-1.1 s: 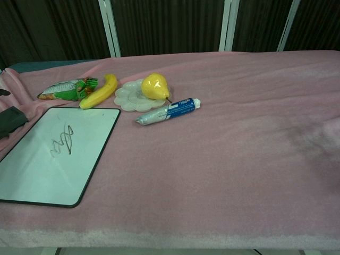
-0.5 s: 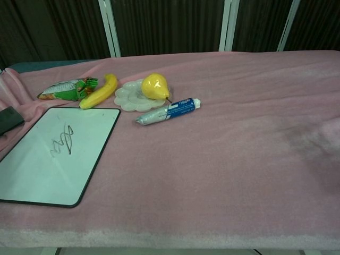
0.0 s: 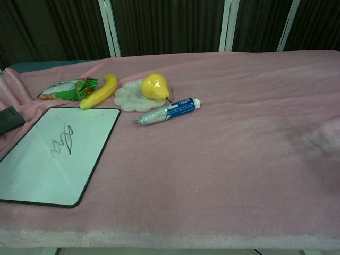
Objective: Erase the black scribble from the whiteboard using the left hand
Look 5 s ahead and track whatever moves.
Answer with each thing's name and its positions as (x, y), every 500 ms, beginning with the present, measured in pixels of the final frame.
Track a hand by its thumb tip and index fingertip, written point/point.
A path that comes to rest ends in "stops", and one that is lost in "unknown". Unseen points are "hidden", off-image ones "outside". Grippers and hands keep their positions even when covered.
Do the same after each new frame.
dark whiteboard eraser: (1, 123) (6, 114) (30, 147) (49, 147) (56, 146) (57, 137) (54, 126) (47, 121) (58, 138) (44, 117) (2, 108)
left robot hand: outside (4, 125)/(7, 100) (16, 167)/(39, 131) (45, 162)/(57, 133) (55, 159)/(63, 133) (58, 149)/(62, 124) (56, 135)/(56, 114) (50, 130)/(48, 109) (59, 148)/(63, 125) (38, 131)/(50, 102) (1, 118)/(2, 98)

